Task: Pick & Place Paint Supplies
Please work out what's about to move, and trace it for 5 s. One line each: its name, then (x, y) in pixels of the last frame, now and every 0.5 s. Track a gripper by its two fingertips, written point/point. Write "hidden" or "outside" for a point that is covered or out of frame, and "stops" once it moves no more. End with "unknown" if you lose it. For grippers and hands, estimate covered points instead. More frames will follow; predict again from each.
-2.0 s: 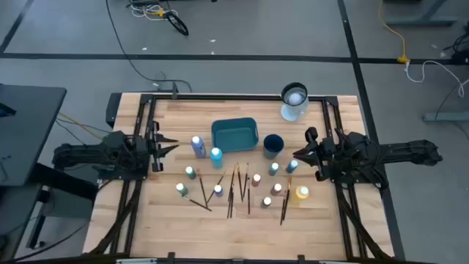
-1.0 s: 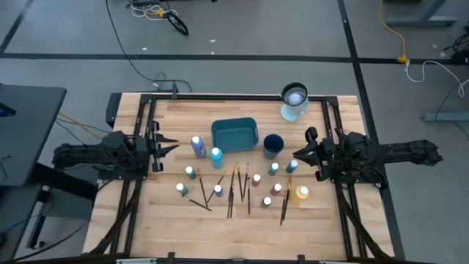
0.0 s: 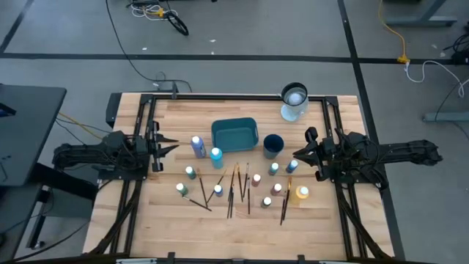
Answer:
large periwinkle paint bottle: (199, 147) (199, 147) (199, 147) (199, 147) (199, 147) (199, 147) (199, 147) (200, 146) (200, 146) (201, 142) (205, 125)
robot's left gripper: (179, 142)/(180, 146) (179, 142)/(180, 146) (179, 142)/(180, 146) (179, 141)/(179, 145) (180, 142)/(180, 148) (188, 131)/(190, 142) (196, 132)/(200, 140) (198, 131)/(202, 140) (200, 134)/(204, 143) (202, 135)/(204, 140) (204, 114)/(207, 120)
robot's right gripper: (293, 156)/(292, 154) (293, 156)/(292, 154) (293, 156)/(292, 154) (293, 156)/(292, 154) (293, 156)/(293, 153) (301, 138)/(301, 135) (300, 128)/(300, 126) (296, 130)/(298, 124) (291, 132)/(294, 123) stops

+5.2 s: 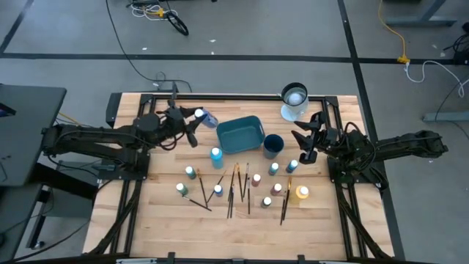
large periwinkle paint bottle: (207, 118) (221, 125) (219, 124) (210, 120) stops
teal plastic tray: (240, 134) (240, 134) (234, 133) (221, 127) stops
robot's left gripper: (203, 109)/(207, 115) (221, 115)/(224, 120) (220, 114)/(223, 119) (212, 109)/(216, 113) (207, 105)/(212, 110) (202, 104)/(208, 110) (195, 105)/(199, 114) (184, 111)/(187, 120) stops
robot's right gripper: (292, 130)/(294, 122) (293, 129)/(295, 121) (293, 129)/(295, 121) (292, 130)/(295, 121) (292, 130)/(294, 121) (292, 130)/(294, 122) (282, 134)/(283, 126) (239, 141)/(241, 132) (211, 154)/(212, 144) (210, 156)/(212, 145) (212, 155)/(213, 149)

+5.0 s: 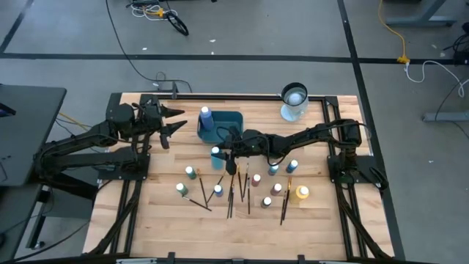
large turquoise paint bottle: (216, 158) (217, 145) (220, 128) (219, 121) (217, 119) stops
robot's right gripper: (212, 155)/(213, 149) (212, 146)/(213, 140) (218, 118)/(220, 113) (212, 116)/(214, 111) (211, 113)/(214, 108) (211, 111)/(215, 103) (214, 118)/(217, 108) (239, 148)/(238, 136) (265, 180)/(262, 168) (278, 194)/(274, 183) (289, 203)/(283, 194)

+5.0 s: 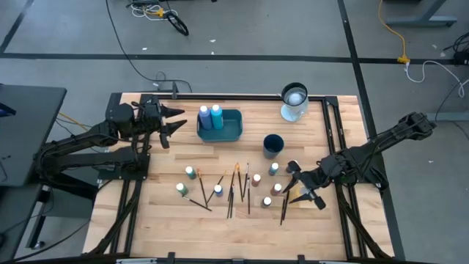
large yellow paint bottle: (300, 195) (300, 195) (299, 194) (291, 189) (271, 165) (249, 135) (235, 124) (232, 119) stops
robot's right gripper: (289, 203)/(283, 194) (293, 202)/(287, 193) (293, 201)/(288, 193) (294, 193)/(292, 189) (299, 157)/(299, 152) (245, 123)/(247, 119) (220, 106)/(222, 103) (219, 102)/(221, 99) stops

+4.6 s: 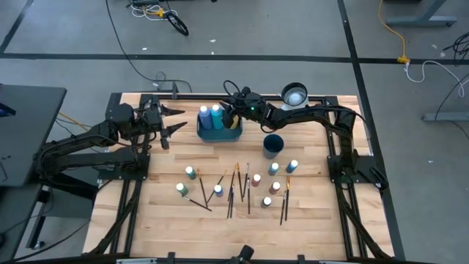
robot's left gripper: (185, 112)/(187, 122) (185, 112)/(187, 122) (185, 112)/(187, 122) (185, 112)/(187, 122) (185, 112)/(187, 122) (185, 111)/(187, 121) (187, 134)/(187, 143) (191, 143)/(190, 151) (193, 151)/(192, 161) (201, 159)/(200, 168) (196, 160)/(195, 169)
robot's right gripper: (220, 103)/(222, 100) (217, 101)/(219, 98) (214, 103)/(218, 95) (214, 141)/(214, 133) (216, 176)/(214, 168) (223, 192)/(221, 185) (226, 188)/(224, 180) (237, 186)/(236, 179) (245, 178)/(244, 171) (246, 167)/(247, 160) (244, 156)/(245, 147)

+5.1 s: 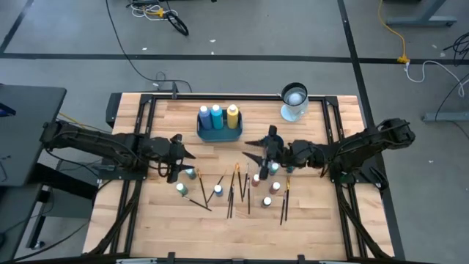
small teal paint bottle: (191, 172) (191, 172) (194, 158) (197, 143) (201, 128) (203, 128) (205, 128) (204, 128) hidden (204, 128) (204, 128)
robot's left gripper: (194, 159)/(193, 168) (191, 164)/(190, 173) (191, 164)/(191, 170) (198, 136)/(201, 142) (201, 123)/(204, 128) (204, 124)/(208, 129) (204, 123)/(208, 129) (204, 120)/(208, 126) (207, 132)/(208, 138) (196, 158)/(195, 164) (189, 173)/(188, 179)
robot's right gripper: (242, 151)/(244, 141) (242, 146)/(244, 137) stops

